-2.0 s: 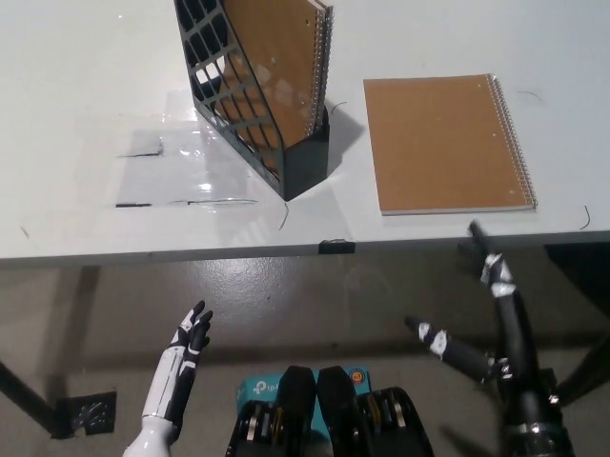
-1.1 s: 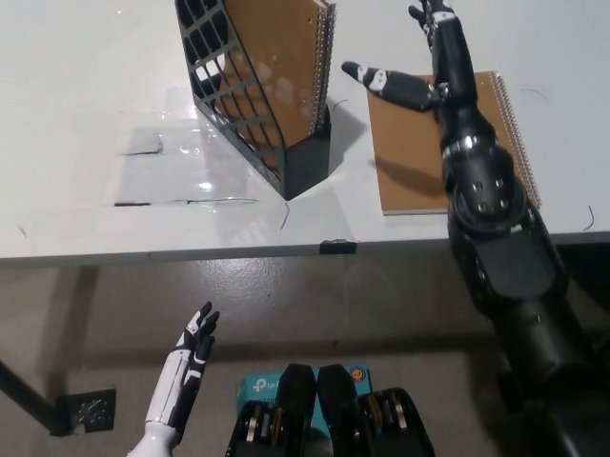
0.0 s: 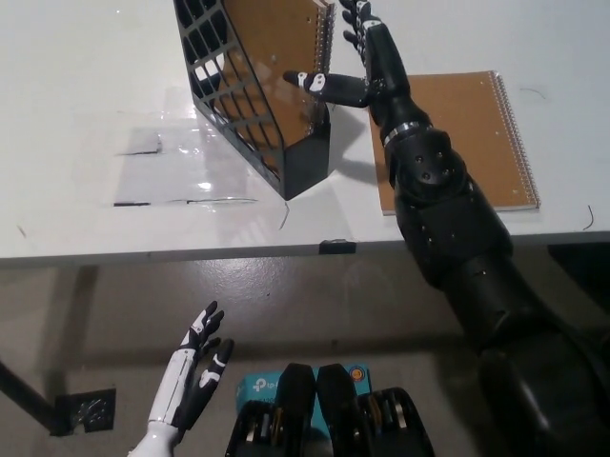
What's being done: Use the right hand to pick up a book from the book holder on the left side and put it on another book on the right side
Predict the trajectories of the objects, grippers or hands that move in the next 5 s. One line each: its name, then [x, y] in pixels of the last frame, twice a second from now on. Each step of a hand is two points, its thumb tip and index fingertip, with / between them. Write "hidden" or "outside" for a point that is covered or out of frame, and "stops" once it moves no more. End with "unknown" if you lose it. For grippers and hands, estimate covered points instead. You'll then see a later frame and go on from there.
brown spiral notebook: [271, 72] [271, 72] [271, 72] [260, 73] [255, 68] [255, 62] [258, 58] [252, 68] [263, 69] stops
left hand: [231, 339]/[215, 301] [228, 340]/[216, 303] [226, 340]/[216, 304] [227, 339]/[216, 303] [227, 339]/[217, 303] [229, 340]/[219, 304] [227, 340]/[220, 304] [229, 341]/[222, 307] [229, 342]/[224, 308] [227, 344]/[224, 311] [232, 348]/[226, 313]
right hand: [283, 75]/[347, 0] [275, 70]/[339, 0] [267, 70]/[332, 2] [268, 67]/[321, 7] [272, 53]/[309, 5] [276, 28]/[308, 1] [278, 5]/[311, 0] outside [260, 0]/[305, 0] [259, 36]/[305, 0] [256, 54]/[304, 0]

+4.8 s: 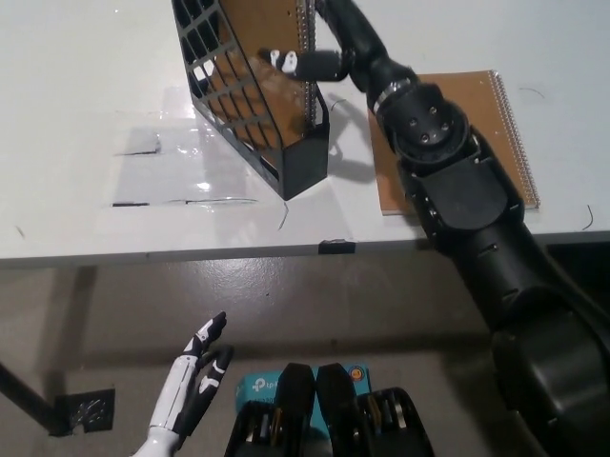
brown spiral notebook: [260, 69] [260, 68] [260, 67] [256, 63] [260, 60] [266, 57] [274, 57] [280, 57] [262, 65] stops
brown spiral notebook: [449, 143] [449, 143] [449, 143] [449, 143] [449, 143] [457, 139] [464, 139] [468, 139] [452, 142] stops
left hand: [231, 346]/[225, 311] [234, 351]/[227, 317] [234, 352]/[226, 320] [234, 350]/[230, 322] [236, 349]/[235, 324] [237, 349]/[237, 324] [236, 354]/[237, 326] [237, 353]/[237, 327] [241, 353]/[241, 327] [243, 353]/[246, 327] [243, 352]/[248, 328]
right hand: [259, 52]/[305, 0] [252, 55]/[304, 0] [275, 32]/[316, 0] [296, 46]/[325, 29] [303, 44]/[333, 28] [313, 36]/[346, 17] [320, 37]/[354, 19] [326, 35]/[360, 18] outside outside outside

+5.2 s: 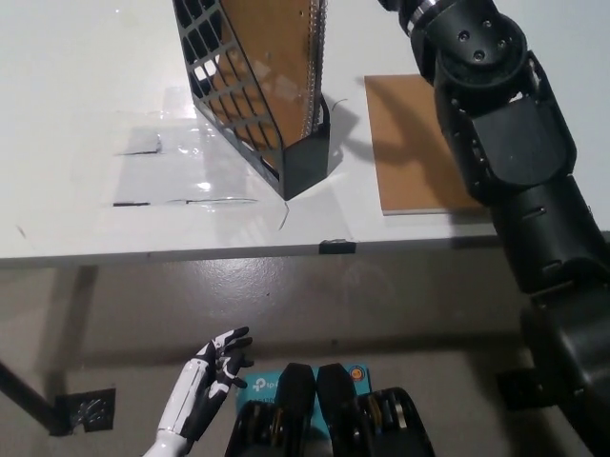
brown spiral notebook: [267, 66] [267, 66] [267, 66] [267, 66] [264, 63] [260, 55] [275, 44] [295, 31] [323, 15] hidden [483, 10]
left hand: [242, 352]/[249, 328] [244, 364]/[250, 339] [245, 364]/[250, 339] [246, 364]/[250, 340] [249, 364]/[254, 342] [250, 365]/[257, 344] [248, 365]/[258, 347] [251, 366]/[258, 349] stops
right hand: outside [287, 0]/[337, 0] [283, 40]/[325, 0] [284, 58]/[325, 0] [283, 34]/[322, 0] [297, 6]/[330, 0] [336, 0]/[366, 0] [367, 0]/[395, 0] outside outside outside

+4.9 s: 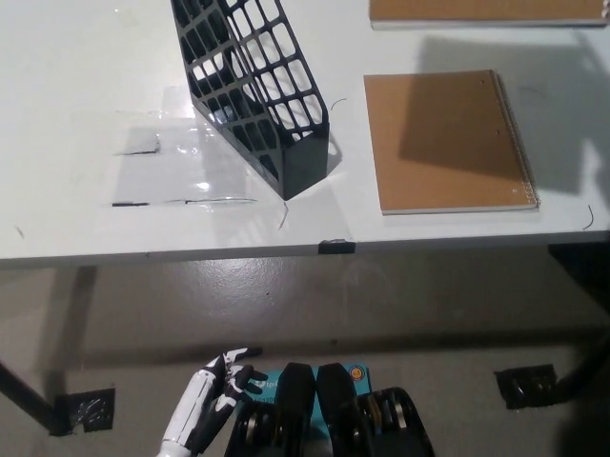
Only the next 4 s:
brown spiral notebook: [486, 4] [470, 43] [455, 116] [481, 118] [456, 95] [440, 123] [440, 123] [439, 128] [438, 129]
left hand: [252, 366]/[262, 350] [255, 369]/[262, 351] [256, 370]/[263, 352] [256, 370]/[264, 353] [256, 371]/[265, 354] [259, 370]/[267, 353] [247, 362]/[251, 329] [244, 349]/[249, 313] [232, 334]/[235, 299]
right hand: outside outside [509, 16]/[515, 29] [539, 21]/[544, 33] [546, 2]/[557, 0] [547, 0]/[558, 0] [557, 44]/[574, 6] [513, 189]/[553, 138] [436, 294]/[484, 216]

